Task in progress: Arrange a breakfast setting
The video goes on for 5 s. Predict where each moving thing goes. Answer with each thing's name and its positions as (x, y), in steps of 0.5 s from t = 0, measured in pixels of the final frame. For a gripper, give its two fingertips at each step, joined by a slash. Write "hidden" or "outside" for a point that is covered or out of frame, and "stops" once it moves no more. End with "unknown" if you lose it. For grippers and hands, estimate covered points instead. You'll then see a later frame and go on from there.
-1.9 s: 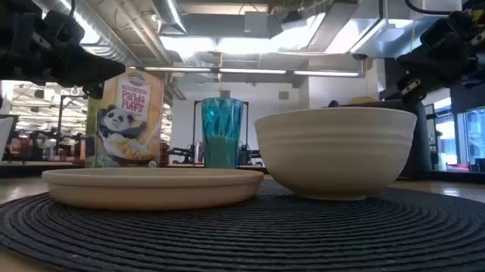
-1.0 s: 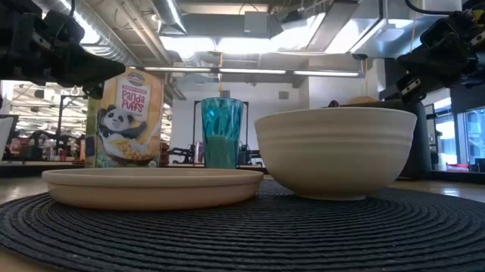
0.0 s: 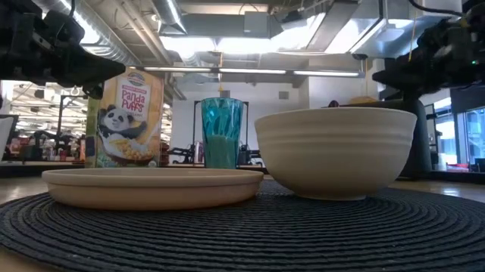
Panda Puffs cereal box: (126, 116) (126, 116) (126, 116) (126, 116) (126, 116) (126, 116) (126, 116) (126, 116) (133, 116) (150, 70) (189, 27)
robot's left gripper: (124, 69)/(124, 69) (128, 70)/(128, 70) (126, 26)/(126, 26) outside (139, 6)/outside (83, 39)/(108, 38) (77, 78)/(101, 83) (85, 92)/(110, 96) (114, 102)/(122, 102) (135, 52)/(135, 52) outside
robot's right gripper: (372, 77)/(372, 77) (369, 66)/(369, 66) (373, 33)/(373, 33) (345, 6)/(346, 19) (313, 13)/(321, 36) (315, 18)/(325, 43) (315, 16)/(324, 41) (315, 13)/(322, 39) (315, 12)/(321, 39) (314, 3)/(315, 14) outside/(290, 1)

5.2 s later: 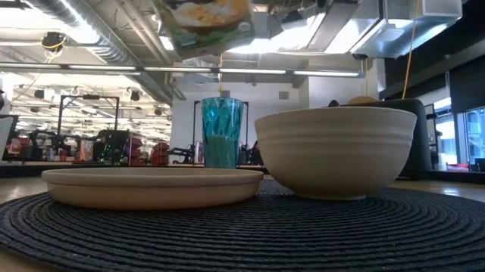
Panda Puffs cereal box: (208, 19) (241, 17) hidden hidden hidden hidden hidden hidden hidden (174, 19) (201, 39)
robot's left gripper: outside outside outside outside outside outside outside outside outside (149, 6)/outside (143, 43)/(123, 33)

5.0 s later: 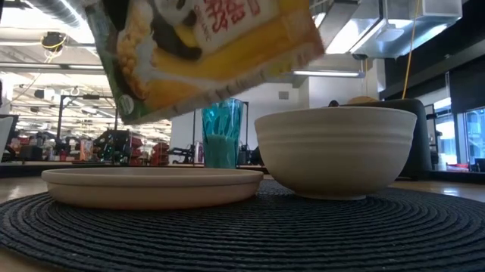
Panda Puffs cereal box: (201, 39) (201, 45) (207, 52) (212, 54) (221, 49) (239, 26) (243, 26) (244, 26) (247, 30) (258, 41) (258, 39)
robot's left gripper: (143, 43)/(123, 33) (143, 45)/(123, 38) (156, 48)/(135, 46) (158, 58)/(137, 56) (170, 45)/(152, 40) (190, 27)/(175, 27) (194, 22)/(178, 26) (197, 18)/(181, 24) (207, 22)/(190, 29) (213, 29)/(195, 37) (213, 22)/(195, 31)

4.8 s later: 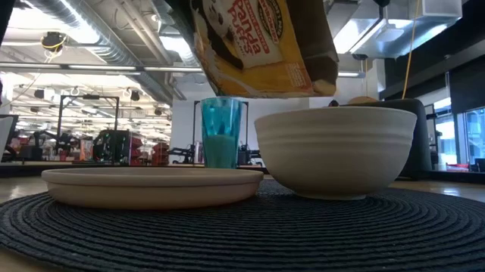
Panda Puffs cereal box: (258, 39) (258, 38) (256, 41) (257, 39) (258, 37) (259, 36) (259, 32) (257, 32) (224, 19) (199, 19) (144, 42)
robot's left gripper: (213, 24)/(195, 32) (215, 19)/(198, 28) (216, 18)/(198, 27) (216, 17)/(198, 27) (212, 18)/(194, 27) (208, 20)/(190, 29) (202, 21)/(185, 28) (194, 24)/(178, 27) (180, 0)/outside (174, 8)/(184, 2) (126, 77)/(139, 76)

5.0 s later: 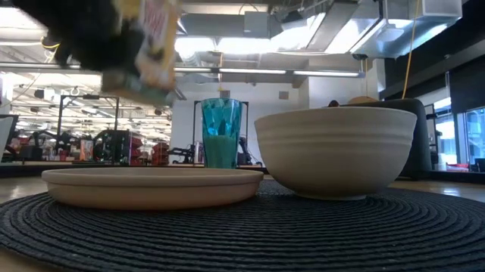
Panda Puffs cereal box: (144, 42) (147, 65) (150, 89) (152, 113) stops
robot's left gripper: (126, 77)/(139, 76) (117, 133)/(130, 135) (131, 141)/(141, 143) (128, 148)/(137, 150) (124, 146)/(138, 148) (117, 139)/(133, 141) (105, 115)/(121, 111) (117, 75)/(129, 52) (174, 42)/(186, 6) outside outside
robot's right gripper: outside (318, 22)/(320, 30) (314, 26)/(316, 36) (313, 25)/(316, 35) (313, 25)/(316, 35) (313, 24)/(316, 35) (310, 20)/(313, 31) (318, 27)/(322, 40) (350, 54)/(357, 60) (347, 75)/(353, 79) (354, 96)/(359, 98)

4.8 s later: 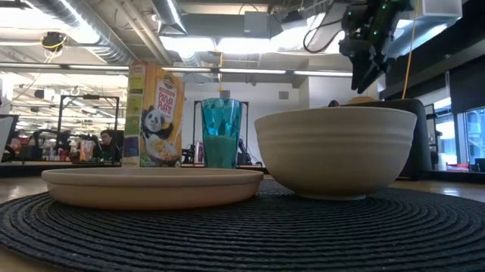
bagel half: (363, 113) (362, 105) (362, 97) (361, 92) hidden hidden hidden hidden (138, 143) (139, 167) (139, 175)
robot's left gripper: outside outside outside outside outside outside outside (233, 24)/(234, 24) (118, 131)/(119, 131) (111, 159)/(119, 153) (22, 73)/(27, 57)
robot's right gripper: (352, 88)/(358, 91) (353, 100)/(355, 102) (358, 102)/(358, 102) (350, 52)/(350, 52) outside outside outside outside outside outside outside

